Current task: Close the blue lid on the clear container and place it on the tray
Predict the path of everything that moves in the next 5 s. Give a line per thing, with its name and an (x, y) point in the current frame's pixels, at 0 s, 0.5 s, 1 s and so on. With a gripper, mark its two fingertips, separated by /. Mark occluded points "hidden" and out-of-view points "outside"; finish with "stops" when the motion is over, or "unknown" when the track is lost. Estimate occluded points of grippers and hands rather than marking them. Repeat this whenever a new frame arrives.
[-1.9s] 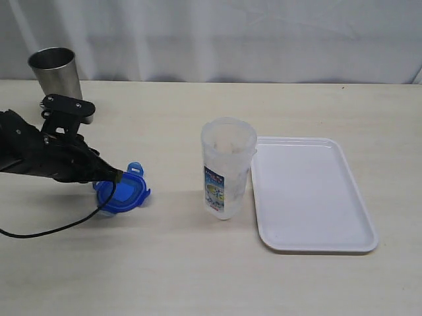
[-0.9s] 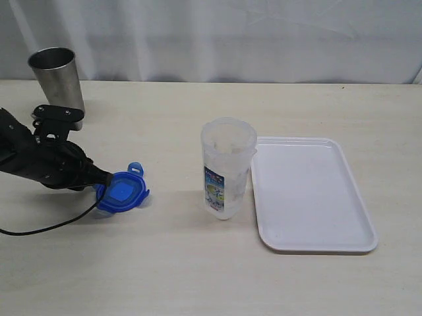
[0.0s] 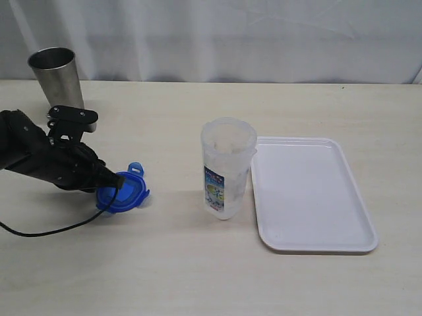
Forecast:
blue lid: (122, 191) (121, 191) (120, 189) (114, 183) (106, 182) (106, 186) (106, 189) (107, 189) (107, 189) (107, 189) (104, 182)
robot's left gripper: (95, 178)/(111, 182) (95, 182)/(110, 186) (99, 183)/(106, 185) (100, 185)/(105, 184) (81, 186)/(88, 185) (80, 191)/(93, 189) (80, 189)/(94, 188) (78, 183)/(92, 182) (76, 185)/(90, 184) (76, 184)/(89, 184) (84, 180)/(86, 180)

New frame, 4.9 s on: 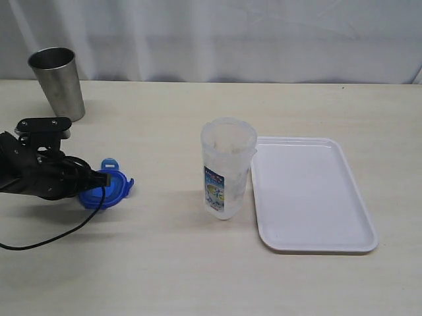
blue lid: (105, 187) (101, 163) (143, 108) (207, 74) (237, 75) (241, 78) (237, 80) (241, 89) (242, 92) (240, 97) (236, 97)
robot's left gripper: (83, 184)/(85, 184) (88, 146)/(90, 146) (124, 93)/(126, 93) (190, 51)/(192, 53) (226, 57)/(227, 59) (241, 44)/(242, 47) (230, 62)/(230, 64) (241, 58)/(241, 61) (245, 76)/(245, 79) (240, 74)/(240, 77) (232, 91)/(232, 93)

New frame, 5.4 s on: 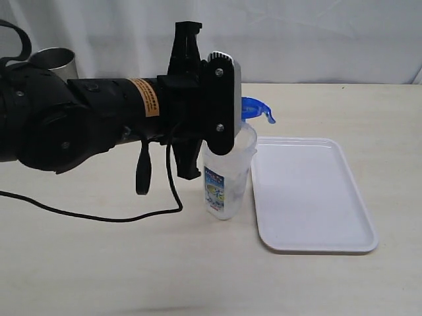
blue lid: (235, 109) (230, 120) (231, 124) (231, 128) (229, 133) stops
robot's left gripper: (237, 100)/(237, 103) (232, 118)/(232, 120) (226, 129)/(225, 132) (238, 140)/(238, 143) (230, 155)/(230, 157) (231, 155)/(231, 158) (232, 155)/(232, 157) (232, 154)/(232, 157) (232, 144)/(232, 169) (227, 141)/(223, 192) (195, 100)/(202, 147)

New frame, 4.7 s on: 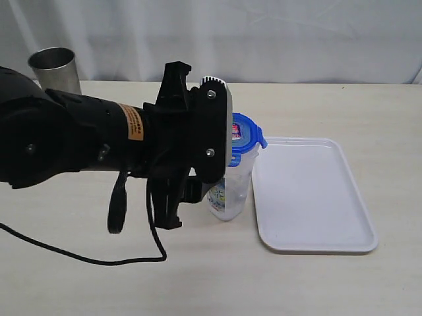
robot's left gripper: (223, 127)/(220, 182) (154, 82)/(162, 97) (99, 36)/(99, 36) (125, 82)/(125, 82) (150, 105)/(150, 105) (176, 118)/(176, 118) (186, 127)/(186, 127) (178, 113)/(178, 113) (178, 119)/(178, 119) (191, 124)/(191, 124) (198, 128)/(198, 128)
robot's right gripper: outside outside outside outside outside outside outside (352, 104)/(354, 104) (300, 111)/(301, 110) (280, 155)/(281, 153) (281, 159)/(281, 157)

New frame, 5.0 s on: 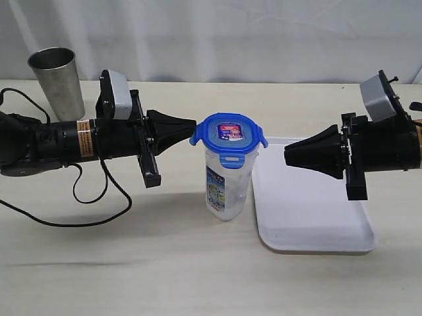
robot's left gripper: (198, 128)/(198, 128) (199, 130)/(199, 130) (200, 137)/(200, 137) (186, 131)/(186, 131) (186, 138)/(186, 138) (197, 143)/(197, 143) (197, 143)/(197, 143) (199, 142)/(199, 142) (201, 141)/(201, 141) (199, 146)/(199, 146) (191, 150)/(191, 150)
robot's right gripper: (281, 159)/(281, 157) (281, 159)/(281, 157) (280, 154)/(281, 152) (280, 153)/(281, 151) (282, 151)/(282, 150) (282, 149)/(283, 147) (261, 157)/(262, 155) (262, 138)/(263, 136) (264, 138)/(265, 136) (273, 123)/(274, 121) (230, 132)/(231, 130)

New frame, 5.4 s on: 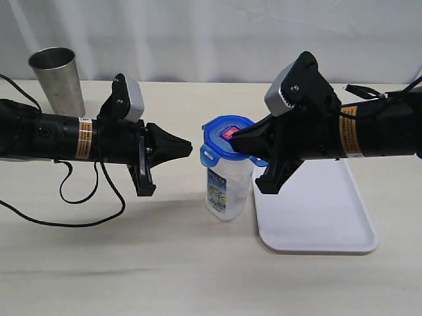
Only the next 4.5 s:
robot's left gripper: (191, 150)/(191, 150) (180, 151)/(188, 174) (204, 154)/(220, 198) (228, 145)/(247, 190) (231, 151)/(252, 193) (235, 148)/(254, 190) (237, 154)/(253, 186) stops
robot's right gripper: (228, 144)/(230, 141) (228, 143)/(230, 141) (228, 143)/(230, 141) (228, 143)/(230, 141) (228, 143)/(230, 141) (228, 143)/(230, 141) (229, 143)/(230, 140) (264, 70)/(283, 58) (204, 136)/(233, 118) (201, 155)/(220, 132)

